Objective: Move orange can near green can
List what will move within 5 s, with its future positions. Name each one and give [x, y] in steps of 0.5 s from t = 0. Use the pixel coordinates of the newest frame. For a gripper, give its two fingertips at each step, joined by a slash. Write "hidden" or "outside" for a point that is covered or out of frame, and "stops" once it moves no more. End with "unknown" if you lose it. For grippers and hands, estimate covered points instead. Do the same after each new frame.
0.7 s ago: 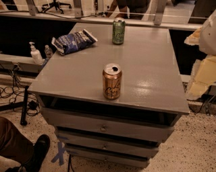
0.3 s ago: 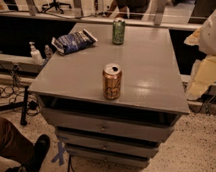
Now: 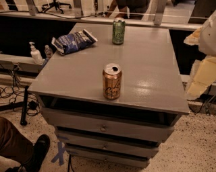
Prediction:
orange can: [112, 82] [112, 82] [112, 82] [112, 82] [112, 82] [112, 82] [112, 81] [113, 79] [118, 72] [123, 65] [125, 57]
white robot gripper with yellow fingers: [187, 97]/[185, 41] [161, 100]/[164, 50] [139, 101]/[146, 59] [121, 100]/[133, 66] [111, 96]/[127, 67] [105, 91]/[121, 66] [103, 87]/[116, 68] [105, 82]/[113, 68] [110, 75]/[118, 61] [114, 69]/[123, 55] [117, 61]/[125, 48]

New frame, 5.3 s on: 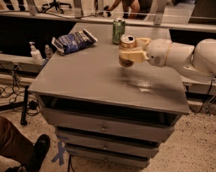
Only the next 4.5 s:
orange can: [127, 51] [132, 44] [137, 37] [139, 32] [139, 32] [135, 33] stops
white robot gripper with yellow fingers: [119, 53]/[128, 41] [125, 46]/[132, 35] [130, 38]/[136, 29] [133, 32]/[139, 25] [132, 32]/[138, 25] [129, 32]/[135, 26] [128, 32]/[134, 27] [128, 33]/[134, 28] [129, 34]/[134, 28] [126, 37]/[136, 26]

